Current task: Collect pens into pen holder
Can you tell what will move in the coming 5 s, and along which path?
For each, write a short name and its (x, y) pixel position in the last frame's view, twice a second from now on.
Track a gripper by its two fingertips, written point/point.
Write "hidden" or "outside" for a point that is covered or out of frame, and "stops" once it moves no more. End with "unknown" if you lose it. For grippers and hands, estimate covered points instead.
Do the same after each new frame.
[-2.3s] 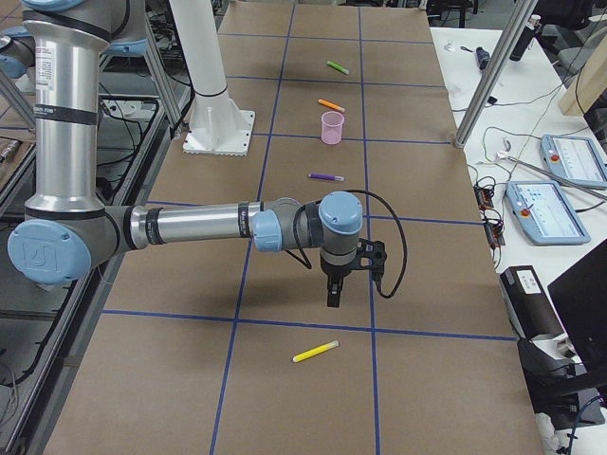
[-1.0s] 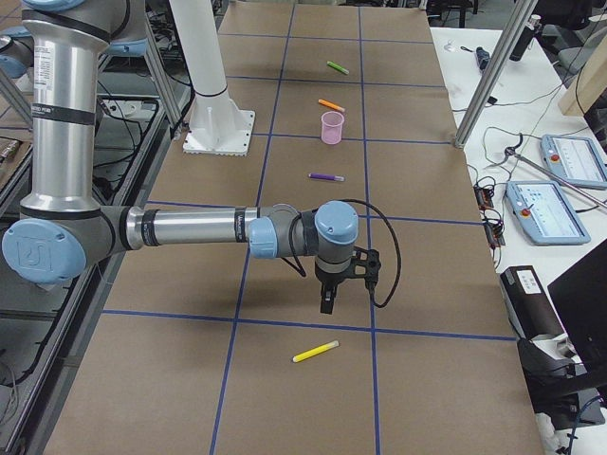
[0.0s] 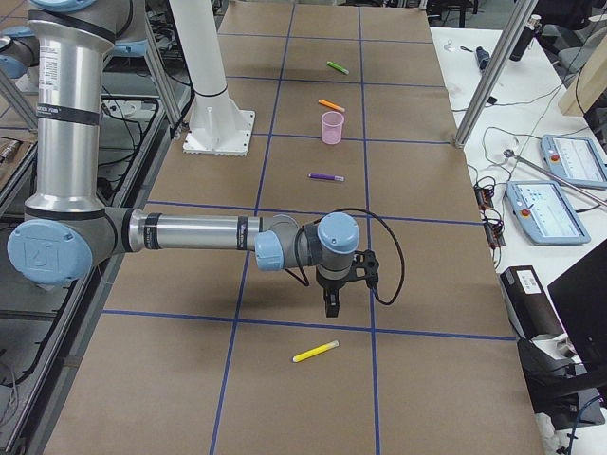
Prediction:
yellow pen: (316, 352) (316, 352) (316, 352) (316, 352) (320, 347) (327, 336) (335, 326) (344, 287) (354, 218) (364, 149) (358, 126)
robot's right gripper: (327, 280)/(330, 311) (318, 313)/(324, 343) (314, 329)/(321, 355) (310, 336)/(317, 362) (310, 341)/(315, 361) (311, 346)/(314, 358) (320, 341)/(321, 347) (357, 288)/(358, 293) (371, 223)/(372, 228) (369, 147)/(370, 152) (355, 108)/(355, 111)

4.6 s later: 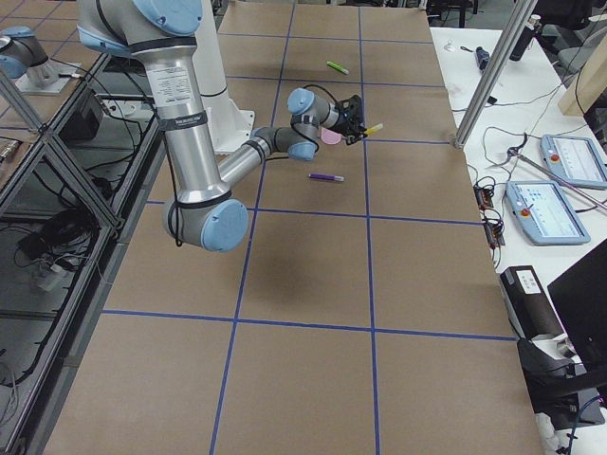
yellow pen: (366, 133) (356, 123) (345, 114) hidden hidden hidden hidden (334, 125) stops
robot's left gripper: (333, 0)/(329, 5) (332, 2)/(329, 7) (337, 5)/(332, 10) (344, 19)/(339, 25) (346, 44)/(338, 51) (342, 57)/(332, 64) (343, 61)/(333, 69) (344, 64)/(334, 71) (344, 66)/(335, 72) (342, 68)/(337, 72) (341, 68)/(339, 70)
robot's right gripper: (366, 134)/(366, 138) (352, 106)/(352, 110) (341, 109)/(341, 113) (339, 105)/(340, 114) (342, 108)/(344, 129) (360, 152)/(361, 176) (355, 208)/(358, 233) (349, 229)/(354, 255) stops

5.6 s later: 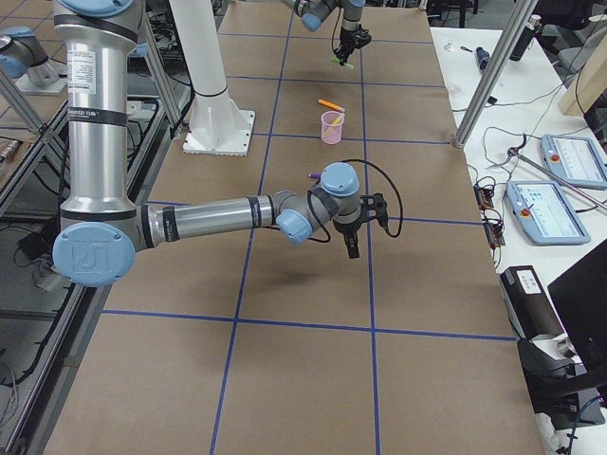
green pen: (342, 63) (340, 79) (338, 96) (336, 106) (334, 117) (332, 126) hidden hidden hidden hidden hidden
robot's left gripper: (344, 65)/(342, 66) (339, 76)/(337, 78) (342, 99)/(339, 101) (342, 112)/(339, 114) (348, 109)/(341, 114) (354, 84)/(347, 90) (350, 58)/(345, 64) (349, 46)/(344, 55) (347, 44)/(342, 52) stops
robot's right gripper: (349, 228)/(354, 255) (350, 230)/(355, 256) (352, 230)/(358, 256) (354, 229)/(359, 255) (356, 227)/(361, 253) (361, 193)/(361, 217) (349, 154)/(346, 174) (331, 149)/(329, 166) (331, 165)/(329, 180) (331, 170)/(330, 183) (332, 171)/(330, 184)

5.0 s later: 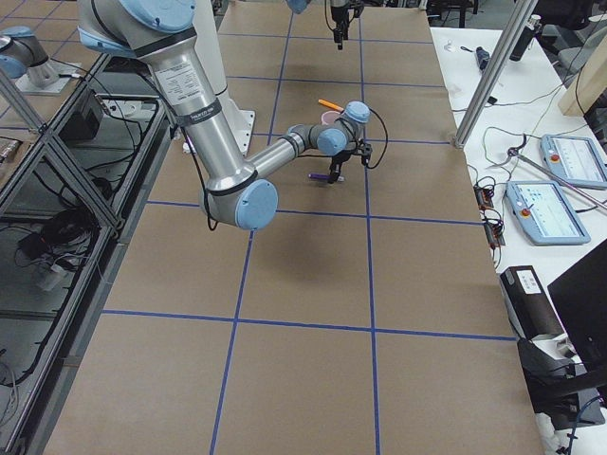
purple pen: (326, 177) (327, 174) (334, 155) (343, 130) (343, 112) (342, 108) hidden hidden hidden hidden hidden
robot's left gripper: (346, 42)/(341, 51) (346, 42)/(341, 51) (346, 42)/(341, 51) (347, 42)/(341, 51) (347, 43)/(341, 52) (346, 43)/(341, 52) (347, 44)/(341, 53) (351, 50)/(346, 59) (348, 70)/(341, 77) (341, 84)/(331, 93) (343, 97)/(334, 105)
robot's right gripper: (332, 171)/(330, 183) (330, 177)/(330, 180) (338, 158)/(337, 161) (348, 128)/(347, 132) (347, 110)/(347, 114) (347, 106)/(346, 109) (344, 107)/(343, 113) (343, 105)/(341, 124) (352, 139)/(352, 158) (358, 192)/(361, 213) (360, 222)/(365, 247)

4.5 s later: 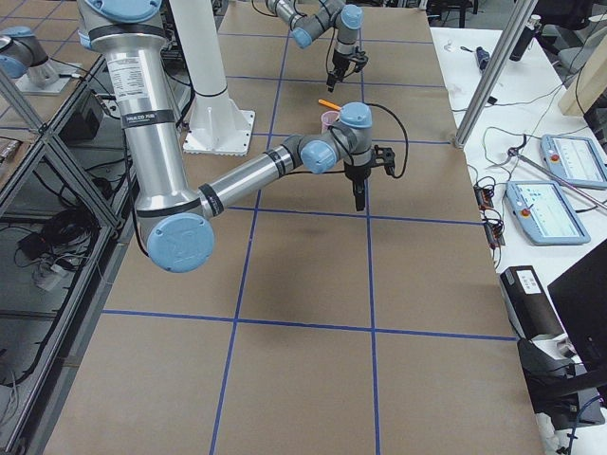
robot's left gripper: (340, 83)/(331, 93) (343, 96)/(334, 105) (340, 103)/(331, 111) (336, 107)/(334, 109) (338, 106)/(336, 107) (342, 102)/(336, 107) (341, 102)/(334, 109) (340, 103)/(334, 109) stops
robot's right gripper: (358, 190)/(361, 211) (361, 221)/(365, 247) (359, 226)/(364, 252) stops

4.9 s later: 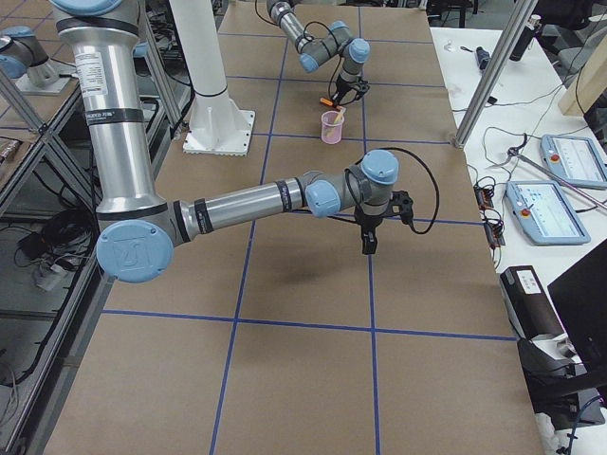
orange pen: (333, 105) (338, 97) (343, 88) (346, 86) (340, 97) (336, 108) (335, 117) (334, 124) stops
robot's left gripper: (336, 106)/(334, 108) (342, 101)/(340, 103) (347, 89)/(345, 91) (350, 86)/(347, 88) (340, 102)/(338, 104) (339, 106)/(337, 108) (344, 101)/(333, 112) (355, 80)/(346, 92) (357, 34)/(352, 43) (354, 6)/(350, 13) outside/(343, 7)
robot's right gripper: (361, 226)/(366, 252) (362, 225)/(367, 251) (363, 223)/(368, 250) (365, 222)/(370, 248) (365, 223)/(370, 249) (365, 223)/(370, 250) (365, 223)/(371, 250) (370, 232)/(376, 259) (375, 258)/(382, 288) (374, 280)/(379, 312) (367, 292)/(370, 325)

